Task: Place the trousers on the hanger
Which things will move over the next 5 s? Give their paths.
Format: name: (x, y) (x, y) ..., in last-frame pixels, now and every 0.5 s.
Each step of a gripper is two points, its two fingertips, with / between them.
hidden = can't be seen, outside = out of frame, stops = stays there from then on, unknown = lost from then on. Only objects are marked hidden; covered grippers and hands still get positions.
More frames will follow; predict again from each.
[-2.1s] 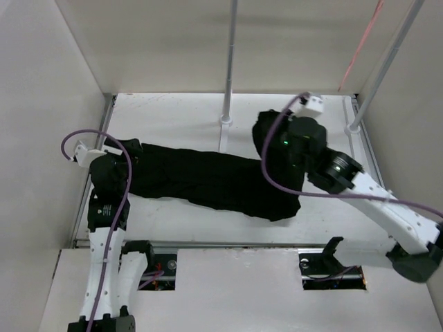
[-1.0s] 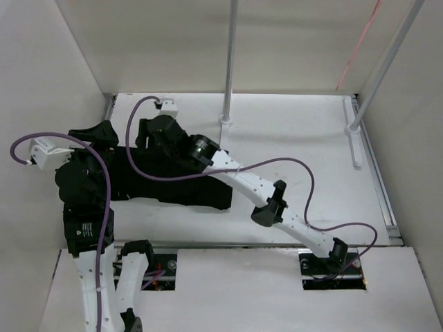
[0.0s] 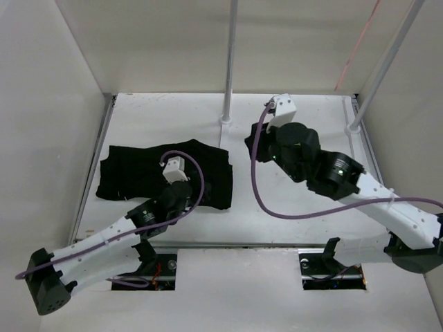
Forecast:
black trousers: (167, 173) (167, 173) (167, 173) (173, 177) (176, 180) (176, 180) (177, 180) (178, 180) (178, 180) (176, 179) (174, 178)
robot's left gripper: (194, 187)/(209, 184) (208, 199)/(224, 196) (206, 208)/(222, 203) (216, 205)/(218, 204) (219, 220)/(232, 217) (212, 215)/(227, 211) (219, 214)/(222, 213) (212, 217)/(229, 212) (184, 190)/(193, 186) (144, 173)/(150, 164) (138, 169)/(148, 153)
robot's right gripper: (245, 138)/(257, 134) (229, 157)/(243, 159) (224, 166)/(229, 168) (233, 164)/(233, 164) (249, 164)/(257, 169) (233, 162)/(242, 167) (236, 165)/(236, 165) (243, 153)/(251, 159) (227, 180)/(227, 180) (228, 190)/(229, 190) (237, 192)/(242, 194)

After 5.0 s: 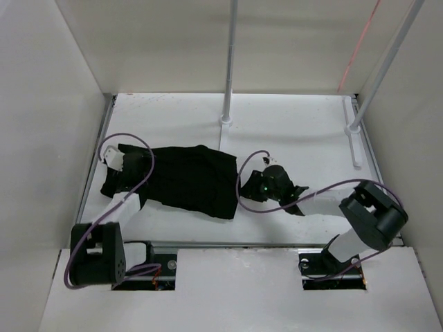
pink wire hanger: (361, 41) (362, 41) (362, 41) (362, 41) (362, 41) (364, 41) (364, 42) (350, 68) (314, 120) (278, 161) (254, 181)
robot's left gripper: (138, 169)/(148, 153) (173, 164)/(187, 156) (203, 174)/(218, 172) (208, 178)/(223, 177) (211, 183)/(226, 183) (212, 183)/(227, 183) (212, 184)/(227, 184) (215, 179)/(230, 179) (227, 184)/(242, 187) (227, 172)/(239, 172) (239, 170)/(250, 170)
robot's right gripper: (237, 192)/(242, 193) (240, 172)/(241, 172) (320, 43)/(323, 44) (351, 32)/(369, 42) (360, 34)/(367, 39) (356, 39)/(356, 40) (371, 18)/(371, 18) (346, 66)/(346, 66) (309, 118)/(309, 118) (267, 169)/(267, 169) (246, 183)/(246, 183)

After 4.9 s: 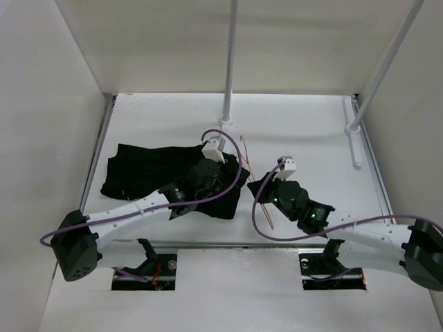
pink wire hanger: (255, 181) (251, 181) (247, 182) (243, 183) (239, 183) (232, 178) (237, 186) (240, 184) stops
robot's left gripper: (237, 172)/(248, 172) (244, 168)/(253, 168) (246, 166)/(250, 166) (244, 161)/(246, 161) (235, 169)/(237, 169) (228, 165)/(231, 165) (234, 172)/(236, 172) stops
robot's right gripper: (248, 183)/(248, 183) (245, 181)/(245, 181) (240, 184)/(240, 184) (241, 181)/(250, 180) (260, 179)/(263, 179) (255, 185)/(258, 186) (241, 186)/(248, 186) (240, 180)/(248, 181) (243, 174)/(249, 174) (234, 185)/(243, 184) (244, 173)/(252, 173)

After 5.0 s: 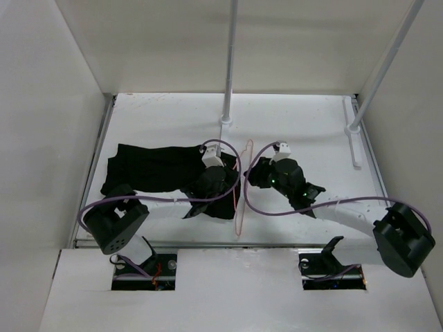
black trousers: (174, 178) (174, 178) (174, 178) (174, 178) (185, 174) (189, 175) (186, 175) (187, 174) (205, 172) (227, 171) (231, 172)
pink wire hanger: (240, 184) (239, 183) (239, 182) (237, 183) (235, 170) (230, 171) (226, 170) (224, 170) (221, 170) (220, 171) (226, 169)
robot's left gripper: (237, 172)/(238, 172) (235, 172)/(237, 172) (233, 171)/(235, 170) (231, 172)/(232, 172) (228, 159)/(230, 159) (223, 160)/(225, 160) (217, 160)/(219, 159) (217, 161)/(219, 161) (210, 159)/(212, 158) (214, 161)/(216, 160) (224, 155)/(226, 155)
robot's right gripper: (244, 173)/(251, 173) (234, 183)/(246, 182) (230, 180)/(241, 180) (228, 182)/(229, 182) (233, 162)/(233, 162) (246, 159)/(246, 159) (250, 155)/(259, 161) (233, 175)/(234, 175) (255, 155)/(255, 155) (270, 167)/(280, 173) (275, 159)/(290, 162)

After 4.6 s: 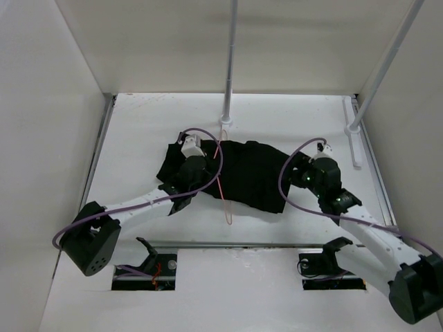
black trousers: (228, 172) (232, 172) (234, 171) (236, 171) (236, 171) (236, 169) (243, 159) (269, 129) (315, 90) (344, 76) (348, 78)
pink wire hanger: (222, 172) (228, 168) (231, 165) (235, 166) (237, 165) (239, 163) (252, 146) (288, 102) (336, 59) (366, 40) (373, 41)
robot's left gripper: (218, 161)/(219, 161) (227, 153)/(228, 153) (228, 149)/(230, 149) (233, 152)/(235, 152) (233, 152)/(236, 152) (220, 145)/(240, 143) (203, 142)/(225, 141) (191, 157)/(213, 154) (207, 176)/(230, 177) stops
robot's right gripper: (275, 166)/(286, 171) (281, 159)/(299, 163) (269, 164)/(272, 164) (229, 176)/(237, 174) (227, 174)/(227, 174) (234, 168)/(234, 168) (248, 155)/(248, 155) (285, 101)/(285, 101) (338, 46)/(338, 46) (370, 32)/(370, 32) (377, 28)/(377, 28)

